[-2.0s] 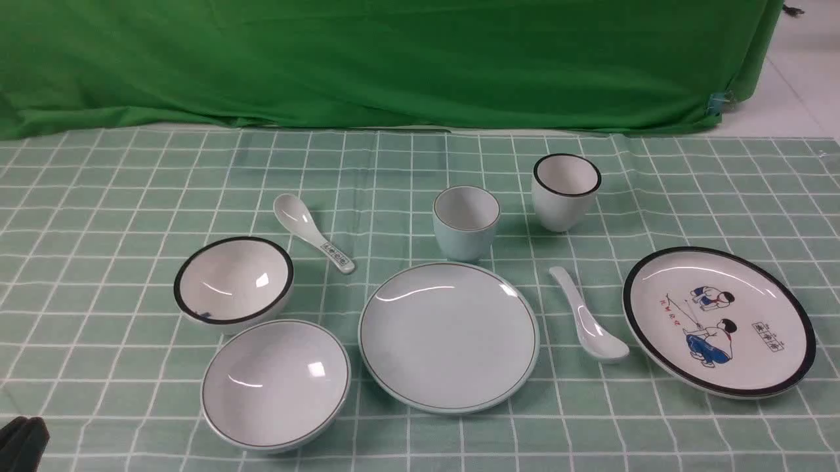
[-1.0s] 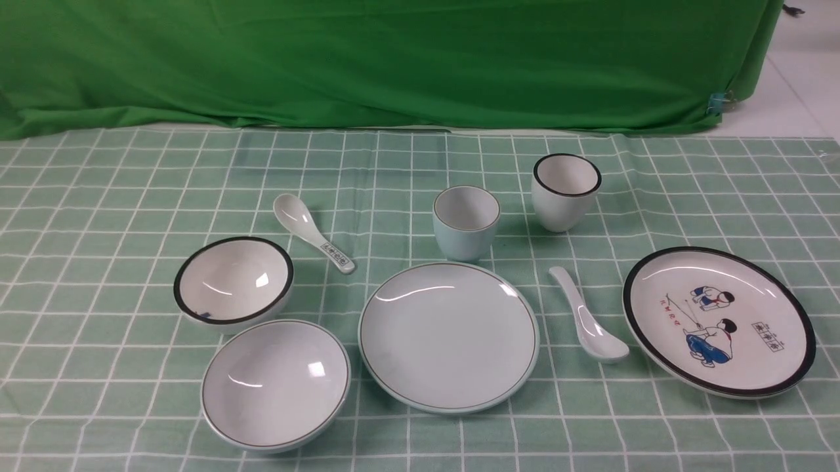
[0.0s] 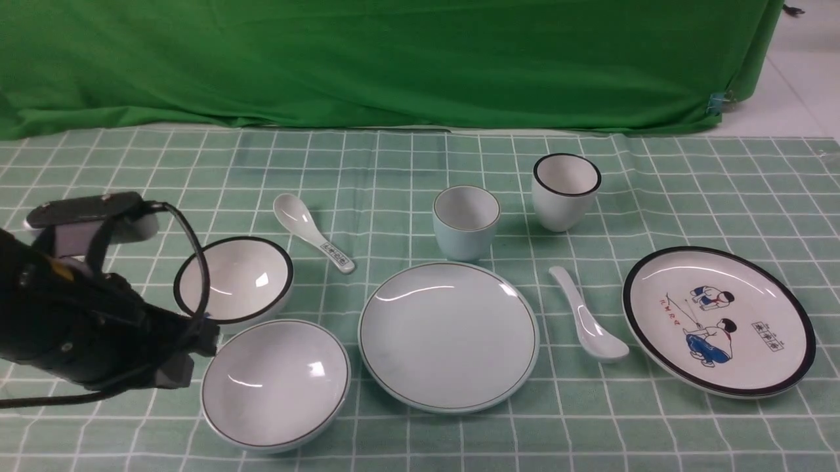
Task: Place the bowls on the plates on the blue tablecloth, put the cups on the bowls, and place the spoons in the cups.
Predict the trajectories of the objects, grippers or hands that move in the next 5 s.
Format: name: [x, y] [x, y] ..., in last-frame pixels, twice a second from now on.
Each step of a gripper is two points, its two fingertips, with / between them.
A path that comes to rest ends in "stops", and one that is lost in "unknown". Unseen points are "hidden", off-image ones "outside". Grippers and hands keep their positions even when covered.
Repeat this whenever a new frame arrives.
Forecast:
pale blue bowl: [276, 385] [276, 385] [278, 389] [404, 340] [454, 322] stops
pale blue cup: [466, 223] [466, 223] [466, 223] [466, 223] [466, 223] [467, 224] [467, 224] [460, 231] [448, 309] [448, 302] [449, 302]
robot's left gripper: [178, 374]/[178, 374] [189, 358]/[232, 356] [213, 390]/[218, 390] [366, 304]/[368, 304] [397, 316]/[406, 316] [429, 175]/[471, 174] [428, 213]/[465, 215] [423, 183]/[426, 183] [421, 288]/[424, 289] [419, 280]/[426, 282] [406, 254]/[447, 267]

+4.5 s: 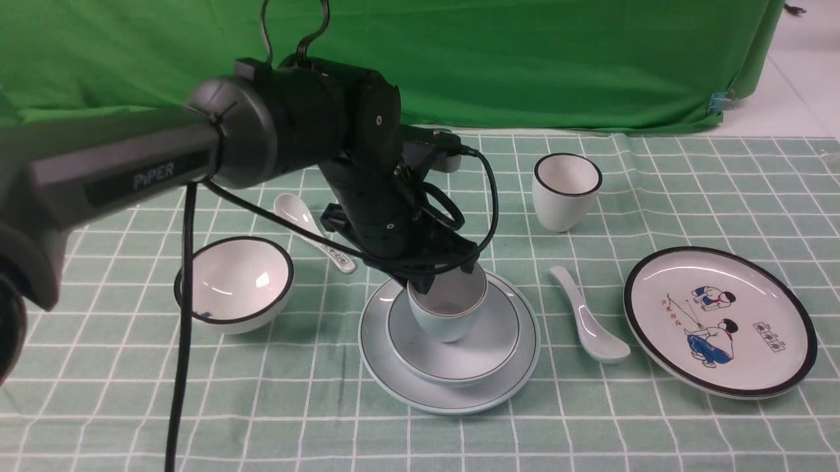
plain pale ceramic spoon: [588, 317] [588, 317] [588, 317] [588, 317] [591, 315] [581, 276] [475, 178] [441, 232] [439, 255] [440, 271] [440, 271]
robot's left gripper: [419, 280]/[426, 282] [406, 254]/[447, 267] [351, 176]/[354, 177] [130, 193]/[132, 193] [82, 185]/[84, 186] [90, 184]/[91, 184] [93, 178]/[94, 178] [93, 178]/[94, 178] [93, 178]/[94, 178] [95, 170]/[96, 170] [95, 167]/[96, 167]
robot's right gripper: outside outside [635, 241]/[674, 223] [541, 239]/[573, 224] [523, 271]/[550, 259] [531, 220]/[545, 215] [414, 105]/[432, 98] [395, 168]/[412, 159] [392, 202]/[408, 193] [386, 208]/[416, 192] [536, 185]/[548, 178]

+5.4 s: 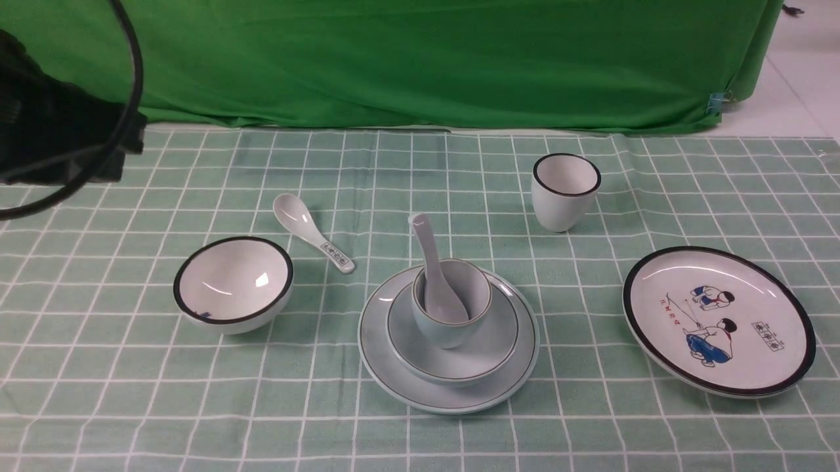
robot's left gripper: [102, 161]/[103, 161] [116, 216]/[118, 216] [51, 316]/[53, 316] [44, 312]/[46, 312] outside/[2, 391] [23, 433]/[25, 433] stops

